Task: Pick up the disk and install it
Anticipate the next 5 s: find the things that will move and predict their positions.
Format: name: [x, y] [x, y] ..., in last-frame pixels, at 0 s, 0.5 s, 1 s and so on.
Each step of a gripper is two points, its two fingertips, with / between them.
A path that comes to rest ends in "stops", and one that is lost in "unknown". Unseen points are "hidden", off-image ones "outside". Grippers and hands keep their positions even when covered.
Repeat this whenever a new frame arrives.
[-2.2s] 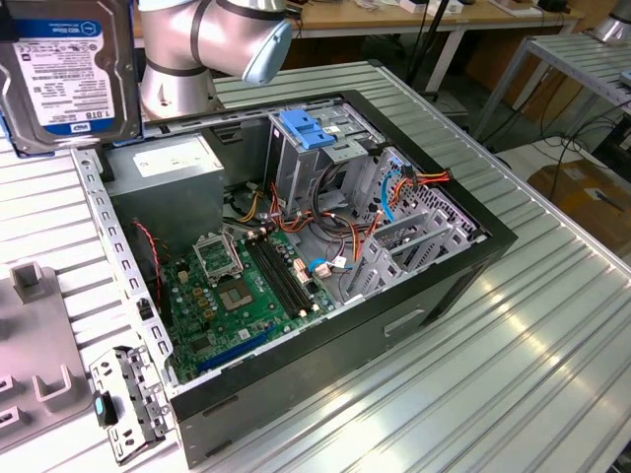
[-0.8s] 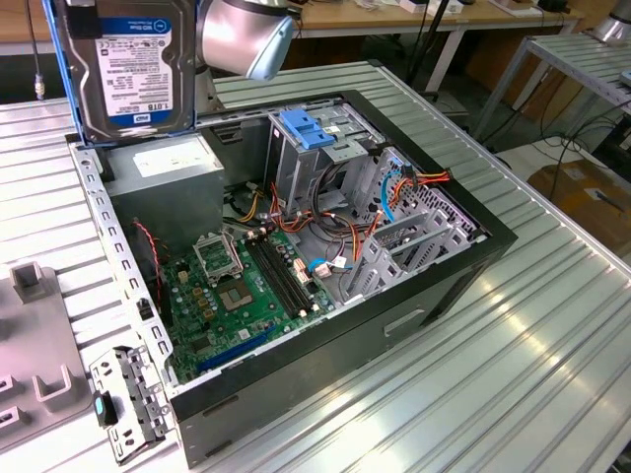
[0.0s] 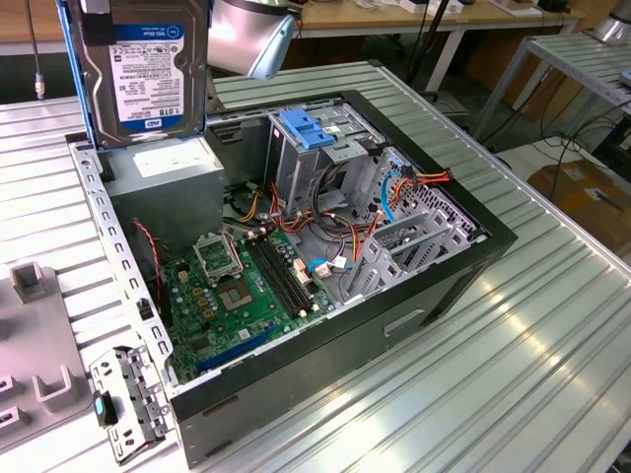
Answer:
hard disk in blue caddy: [143, 67] [155, 72] [169, 73] [182, 74] [189, 75] [196, 77] [203, 78] [204, 78] [205, 80] [210, 85] [217, 94]
gripper: [93, 31]/[103, 49] [104, 36]/[114, 54] [124, 37]/[135, 54] [136, 38]/[146, 55] [146, 40]/[156, 57] [157, 43]/[168, 59] [158, 43]/[169, 59] [158, 43]/[169, 59] [159, 44]/[170, 61] [164, 50]/[175, 67] [172, 61]/[184, 79]

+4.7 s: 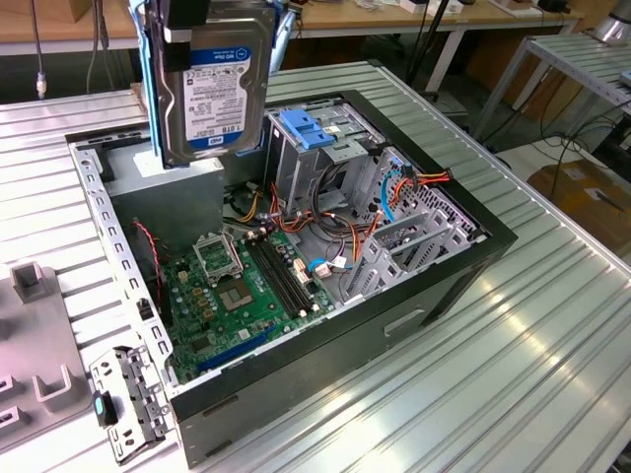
hard disk in blue caddy: [212, 88] [221, 98] [232, 110] [263, 110] [287, 110] [301, 109] [307, 109] [308, 110] [308, 110] [312, 114] [315, 117]
gripper: [167, 54]/[178, 72] [175, 66]/[187, 84] [187, 81]/[200, 100] [216, 82]/[230, 101] [256, 79]/[271, 97] [271, 78]/[287, 96] [272, 78]/[287, 96] [273, 78]/[288, 96] [274, 79]/[289, 97] [278, 83]/[293, 101] [280, 86]/[296, 105]

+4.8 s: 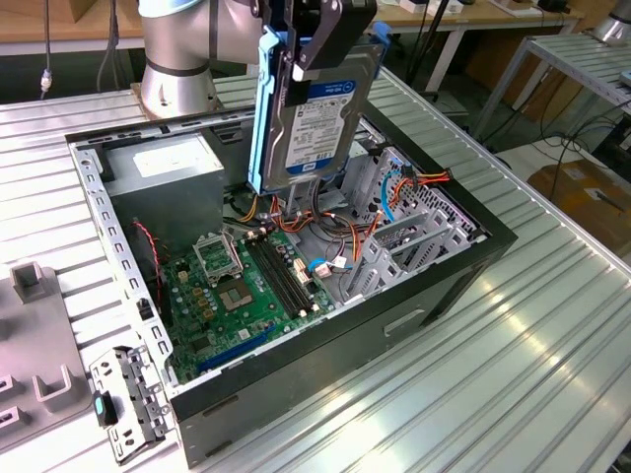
hard disk in blue caddy: [314, 116] [315, 117] [320, 119] [331, 124] [343, 129] [354, 134] [366, 139] [380, 143] [394, 148] [408, 152] [422, 155]
gripper: [279, 86]/[295, 104] [280, 86]/[296, 105] [282, 88]/[298, 107] [295, 103]/[312, 122] [313, 106]/[330, 125] [329, 106]/[347, 124] [335, 110]/[353, 129] [357, 118]/[376, 137] [378, 118]/[397, 136] [393, 124]/[413, 143] [410, 126]/[429, 144]

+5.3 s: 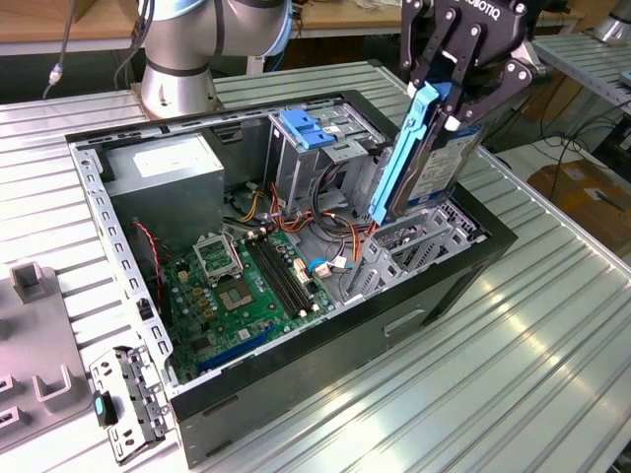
hard disk in blue caddy: [429, 155] [430, 155] [432, 156] [433, 159] [432, 168] [432, 176] [430, 181] [428, 185] [427, 189] [425, 192] [424, 195]
gripper: [417, 126]/[436, 143] [418, 125]/[438, 143] [419, 125]/[439, 143] [420, 132]/[439, 149] [419, 140]/[438, 157] [421, 148]/[440, 165] [420, 155]/[438, 172] [418, 159]/[436, 176] [417, 161]/[435, 179] [415, 165]/[433, 182] [414, 169]/[431, 186]

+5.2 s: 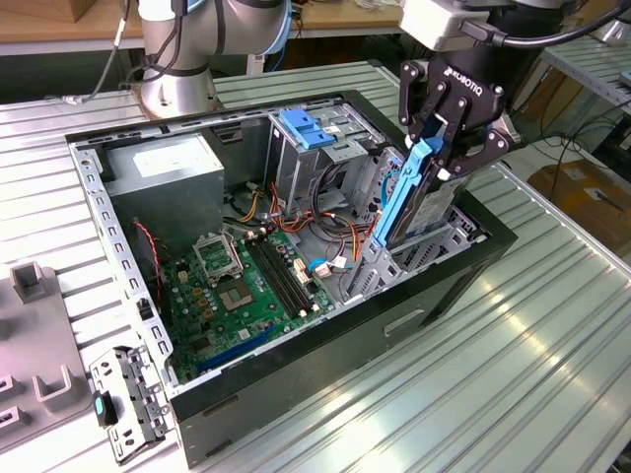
hard disk in blue caddy: [424, 196] [421, 201] [418, 208] [415, 213] [413, 218] [410, 223] [403, 238] [396, 254] stops
gripper: [413, 171]/[430, 188] [410, 177]/[427, 194] [407, 183]/[423, 200] [403, 191]/[419, 207] [401, 197]/[416, 213] [398, 203]/[413, 219] [397, 204]/[412, 221] [394, 201]/[416, 225] [395, 204]/[413, 224] [401, 219]/[402, 220] [401, 220]/[401, 220]

